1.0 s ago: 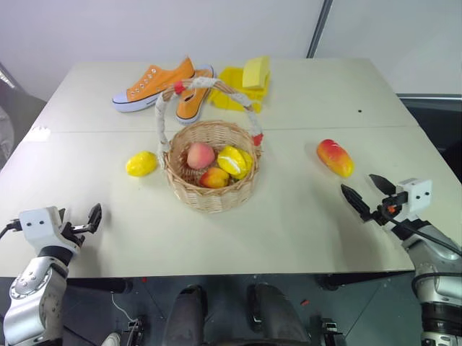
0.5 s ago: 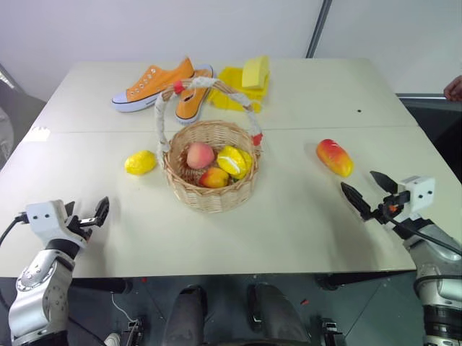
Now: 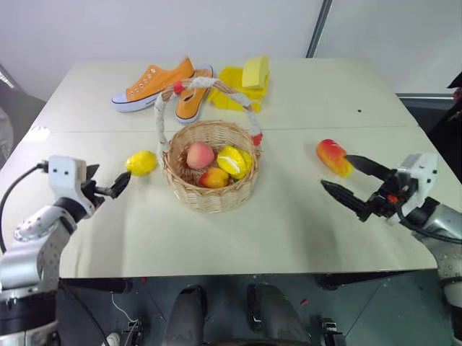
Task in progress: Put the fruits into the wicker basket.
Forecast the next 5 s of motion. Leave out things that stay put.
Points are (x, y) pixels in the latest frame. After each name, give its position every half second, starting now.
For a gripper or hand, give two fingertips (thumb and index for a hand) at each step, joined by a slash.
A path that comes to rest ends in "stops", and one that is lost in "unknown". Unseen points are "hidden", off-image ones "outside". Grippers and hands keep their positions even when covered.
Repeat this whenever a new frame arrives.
yellow lemon: (142, 164) (142, 164) (155, 164) (187, 167) (199, 171) (186, 173) (183, 172) (184, 172) (184, 169) (182, 165) (228, 139)
large red-yellow mango: (335, 158) (335, 158) (335, 158) (335, 158) (335, 158) (334, 157) (296, 170) (216, 157) (196, 171) (195, 170) (244, 127)
wicker basket: (210, 155) (210, 155) (210, 155) (210, 155) (210, 155) (210, 155) (210, 155) (210, 155) (209, 153) (207, 150) (257, 130)
pink peach: (200, 156) (200, 156) (200, 156) (200, 156) (200, 155) (200, 151) (200, 150) (200, 150) (200, 150) (200, 150) (257, 132)
small red-orange fruit: (214, 179) (214, 179) (214, 179) (214, 179) (213, 179) (208, 178) (206, 178) (206, 178) hidden hidden (246, 148)
yellow fruit with white stripes: (234, 161) (234, 161) (234, 161) (234, 161) (234, 161) (234, 161) (234, 161) (234, 161) (232, 161) (229, 161) (273, 146)
left gripper: (131, 172)/(100, 165) (151, 168)/(126, 156) (170, 167)/(150, 152) (205, 168)/(184, 146) (227, 172)/(208, 145) (227, 182)/(210, 153) (187, 181)/(167, 157) (173, 182)/(152, 161) (178, 183)/(156, 161) (183, 183)/(162, 159) (191, 182)/(172, 158)
right gripper: (320, 180)/(345, 156) (276, 195)/(291, 156) (266, 195)/(280, 155) (285, 177)/(305, 147) (309, 160)/(334, 142) (322, 162)/(345, 148) (292, 183)/(308, 162) (210, 173)/(228, 147) (207, 159)/(225, 137) (232, 140)/(244, 132) (296, 119)/(306, 117)
human hand: (455, 97)/(458, 101) (435, 96)/(439, 99) (429, 98)/(432, 102) (438, 108)/(435, 112) (432, 110)/(427, 115) (413, 100)/(408, 105) (398, 95)/(396, 99) (404, 98)/(400, 101) (416, 110)/(410, 113) (431, 118)/(423, 123) (437, 118)/(429, 122)

